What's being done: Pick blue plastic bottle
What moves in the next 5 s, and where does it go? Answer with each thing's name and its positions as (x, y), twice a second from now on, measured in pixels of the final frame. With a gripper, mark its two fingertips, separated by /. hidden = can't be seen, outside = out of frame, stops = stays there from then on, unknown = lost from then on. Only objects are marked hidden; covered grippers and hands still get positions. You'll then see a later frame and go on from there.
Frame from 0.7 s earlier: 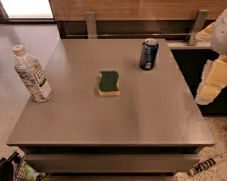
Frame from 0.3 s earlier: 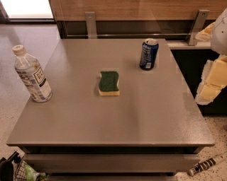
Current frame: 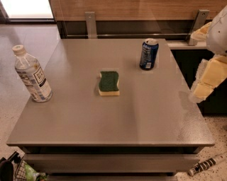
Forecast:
robot gripper: (193, 99)/(192, 36) (160, 95)/(166, 38) (130, 90)/(140, 38) (111, 87)/(122, 38) (106, 90)/(118, 40) (83, 99)/(97, 48) (63, 98)/(82, 50) (45, 96)/(69, 52) (31, 95)/(59, 54) (18, 94)/(46, 56) (12, 89)/(35, 59)

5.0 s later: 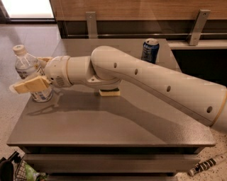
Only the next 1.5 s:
clear plastic bottle with blue label: (33, 76) (31, 77) (28, 78) (27, 78)
robot gripper: (12, 89)/(35, 59) (13, 85)/(32, 61) (13, 82)/(28, 63) (13, 80)/(26, 64)

